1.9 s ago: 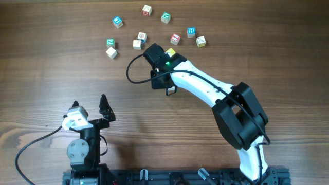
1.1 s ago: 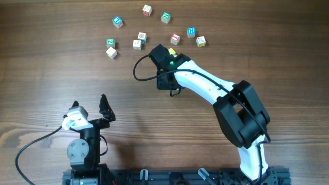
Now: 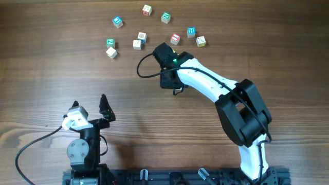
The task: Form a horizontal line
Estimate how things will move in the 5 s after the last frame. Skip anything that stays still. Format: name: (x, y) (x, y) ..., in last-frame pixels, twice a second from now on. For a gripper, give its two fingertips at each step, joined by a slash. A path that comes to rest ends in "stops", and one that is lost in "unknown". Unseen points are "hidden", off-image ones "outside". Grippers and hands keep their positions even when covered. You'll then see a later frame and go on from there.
white wooden block: (179, 87) (184, 86) (188, 86) (191, 86) hidden hidden hidden (192, 85) (192, 85) (195, 85) (201, 84)
white block with green letter: hidden (198, 84) (198, 84) (199, 84) hidden hidden hidden (199, 84) (199, 84) (203, 84) (209, 83)
robot's right gripper: (172, 84)/(173, 84) (178, 84)/(178, 84) (182, 84)/(182, 84) (186, 84)/(186, 84) (182, 93)/(182, 93) (190, 94)/(191, 94) (192, 92)/(192, 92) (183, 86)/(184, 86) (186, 85)/(186, 85) (180, 85)/(189, 83) (172, 86)/(194, 81)

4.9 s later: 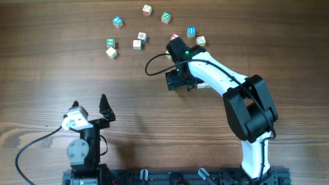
robot's right gripper: (173, 86)/(194, 81) (172, 86)/(194, 81) (172, 86)/(194, 81) (172, 86)/(194, 81) (156, 43)/(181, 37) (151, 16)/(176, 11) (164, 37)/(185, 35) (193, 27)/(215, 30) (233, 15)/(256, 20) (233, 13)/(256, 18) (233, 13)/(256, 18)

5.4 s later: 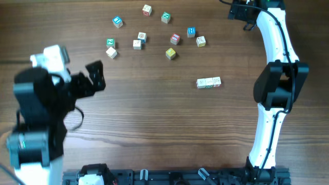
robot's left gripper: (70, 69)/(100, 63) (94, 42)/(94, 42) (103, 32)/(103, 32) (109, 42)/(114, 40) (104, 55)/(119, 50) (105, 60)/(114, 57) (101, 57)/(108, 54) (102, 58)/(107, 56) (102, 33)/(108, 32) (158, 66)/(164, 66) (182, 82)/(188, 82)

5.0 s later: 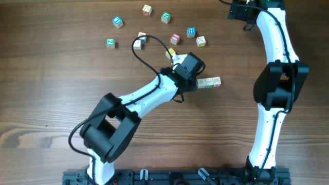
robot's left gripper: (182, 82)/(188, 82) (177, 82)/(188, 81) (167, 71)/(174, 69) (167, 75)/(167, 75) (171, 78)/(173, 78) (173, 78)/(173, 78) (174, 79)/(174, 79) (176, 77)/(176, 77) (182, 80)/(182, 80) (179, 75)/(179, 75) (178, 75)/(178, 75)

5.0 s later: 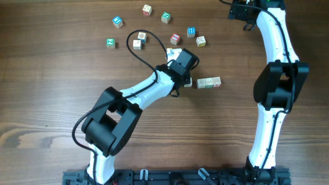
white wooden block: (188, 82) (188, 82) (188, 82) (191, 83) (193, 83) stops
robot's left gripper: (178, 75)/(178, 75) (173, 74)/(173, 74) (180, 78)/(180, 78) (186, 84)/(186, 84) (188, 86)/(188, 86) (186, 78)/(186, 78) (188, 70)/(188, 70) (193, 77)/(193, 77) (188, 72)/(188, 72) (118, 9)/(120, 8) (158, 49)/(174, 45)

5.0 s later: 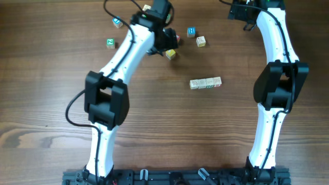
yellow-topped block: (171, 53) (171, 53) (171, 53) hidden hidden hidden hidden hidden hidden (176, 79) (175, 85)
robot's left gripper: (158, 49)/(174, 45) (164, 53)/(176, 48) (165, 53)/(175, 48) (166, 55)/(174, 51) (165, 55)/(173, 53) (164, 56)/(174, 53) (165, 53)/(174, 50) (164, 53)/(173, 52) (164, 56)/(172, 54) (164, 65)/(171, 64) (173, 82)/(181, 82)

